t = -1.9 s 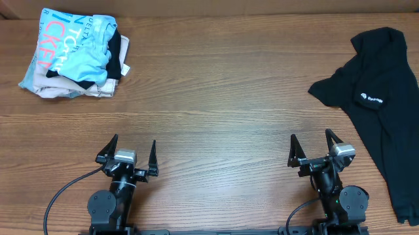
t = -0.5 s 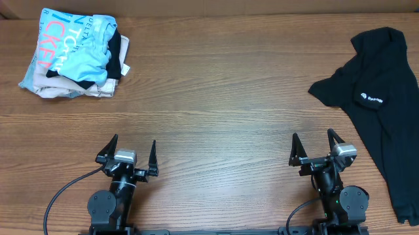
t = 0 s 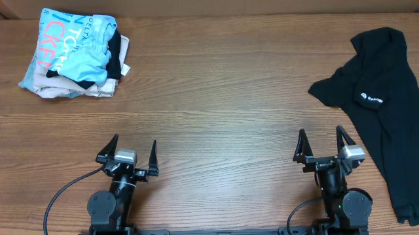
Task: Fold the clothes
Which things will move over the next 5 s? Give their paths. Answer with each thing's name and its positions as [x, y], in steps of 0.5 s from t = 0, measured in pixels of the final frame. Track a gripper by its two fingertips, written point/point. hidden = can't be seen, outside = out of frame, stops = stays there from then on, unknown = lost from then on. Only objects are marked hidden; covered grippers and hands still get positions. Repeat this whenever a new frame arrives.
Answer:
black T-shirt with white logo: [383, 108] [383, 108] [383, 108] [383, 108] [383, 108] [383, 108] [356, 110] [311, 115] [266, 119] stops
robot's left gripper: [118, 135]/[154, 141] [118, 130]/[155, 137] [119, 94]/[156, 104] [119, 65]/[155, 72] [122, 64]/[156, 71] [122, 64]/[156, 70] [126, 67]/[155, 72] [116, 66]/[146, 70] [92, 71]/[130, 70] [94, 72]/[131, 72] [96, 73]/[132, 73]
robot's right gripper: [299, 131]/[335, 126] [300, 133]/[338, 125] [304, 110]/[343, 104] [297, 66]/[334, 66] [316, 70]/[342, 77] [309, 84]/[330, 90] [318, 93]/[318, 93] [252, 110]/[252, 110] [202, 123]/[217, 121] [233, 108]/[258, 110] [239, 125]/[255, 130]

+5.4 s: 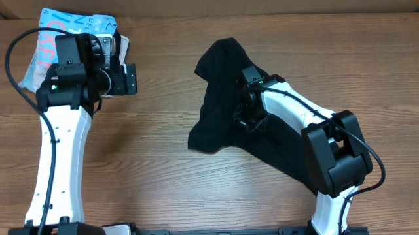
black T-shirt with white logo: [264, 119] [264, 119] [266, 115] [267, 112] [267, 112] [267, 112] [267, 112] [263, 112] [241, 110] [236, 110] [230, 110]
robot's left gripper: [100, 75]/[135, 75] [102, 76]/[135, 76] [109, 74]/[140, 75] [129, 87]/[161, 93] [154, 118]/[180, 122] [182, 122]/[204, 130] [190, 134]/[208, 143] [187, 132]/[187, 132] [149, 106]/[149, 106] stops
robot's right gripper: [242, 126]/[247, 128] [257, 110]/[258, 110] [322, 29]/[332, 36] [313, 51]/[341, 69] [308, 92]/[337, 108] [313, 103]/[344, 119] [314, 102]/[345, 118] [306, 108]/[337, 124] [270, 133]/[297, 141] [247, 163]/[265, 164] [247, 174]/[256, 175]

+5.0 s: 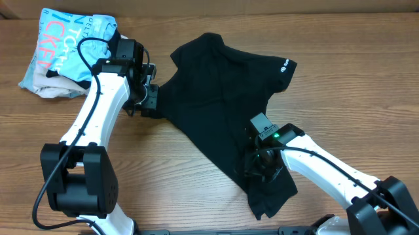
black T-shirt with white logo: [230, 110] [232, 110] [240, 113] [245, 114] [244, 114] [242, 109] [240, 104] [238, 100] [218, 83] [231, 83] [231, 44]
robot's left gripper: [149, 106]/[149, 106] [149, 105]/[149, 105] [154, 107]/[154, 107] [157, 106]/[157, 106] [150, 104]/[151, 104] [149, 103]/[150, 103] [149, 103]/[150, 103] [135, 68]/[135, 68] [96, 9]/[96, 9] [54, 8]/[54, 8] outside
robot's right gripper: [247, 174]/[256, 175] [268, 165]/[268, 165] [335, 91]/[349, 103] [287, 131]/[307, 142] [255, 185]/[274, 191] [262, 199]/[277, 207] [266, 202]/[266, 202] [281, 159]/[282, 159] [413, 83]/[413, 83] outside outside

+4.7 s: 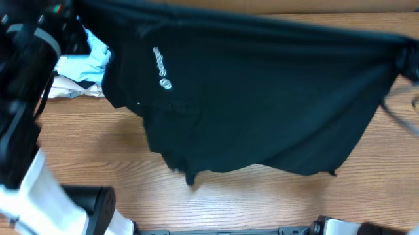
black T-shirt with white logo: [244, 87] [223, 14] [219, 14] [229, 67] [240, 86] [244, 92] [240, 86] [237, 83] stops
robot's left gripper: outside outside outside [148, 58]/[149, 58] [169, 111]/[169, 111] [170, 109]/[170, 109] [176, 90]/[176, 90] [170, 68]/[170, 68] [164, 64]/[181, 63] [132, 57]/[166, 53] [123, 78]/[160, 75]
robot's right gripper: [410, 48]/[410, 48] outside [347, 25]/[347, 25] [324, 85]/[324, 85] [320, 137]/[321, 137] [313, 150]/[314, 150] [314, 125]/[314, 125] [316, 113]/[316, 114] [309, 104]/[319, 111] [307, 96]/[334, 113] [314, 114]/[345, 133]

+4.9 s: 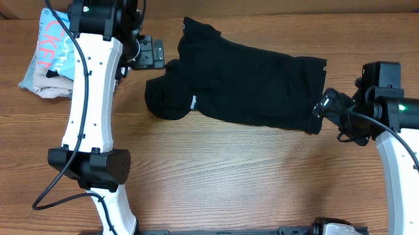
robot's left gripper: [121, 69]/[158, 66] [148, 114]/[174, 115] [180, 117]/[180, 117] [178, 109]/[178, 109] [155, 109]/[155, 109] [133, 69]/[135, 69] [135, 84]/[139, 86] [152, 108]/[168, 110] [142, 88]/[160, 88] [148, 112]/[160, 113] [153, 107]/[159, 107]
robot's right gripper: [314, 110]/[345, 130] [311, 114]/[341, 133] [311, 111]/[340, 129] [311, 111]/[340, 129] [310, 110]/[340, 128] [310, 110]/[340, 128] [308, 115]/[337, 133] [305, 115]/[334, 132] [305, 110]/[334, 127] [296, 115]/[323, 130] [292, 123]/[314, 136]

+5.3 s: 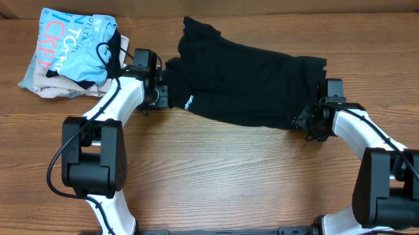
black T-shirt with white logo: [236, 82] [244, 90] [243, 99] [242, 108] [240, 117] [240, 117] [240, 117] [240, 117] [236, 112] [231, 105] [230, 104]
robot's left gripper: [159, 103]/[160, 103] [147, 95]/[147, 95] [140, 92]/[140, 92] [132, 106]/[145, 107] [132, 70]/[155, 74] [192, 25]/[218, 41] [197, 43]/[219, 56] [204, 50]/[215, 56] [196, 53]/[196, 53] [179, 44]/[179, 44] [181, 51]/[181, 51]
robot's right gripper: [297, 122]/[309, 129] [310, 136]/[310, 136] [313, 139]/[313, 139] [308, 158]/[314, 162] [299, 143]/[326, 160] [310, 106]/[342, 122] [310, 109]/[342, 123] [312, 110]/[341, 123] [310, 105]/[339, 118] [304, 74]/[326, 82] [300, 73]/[317, 78]

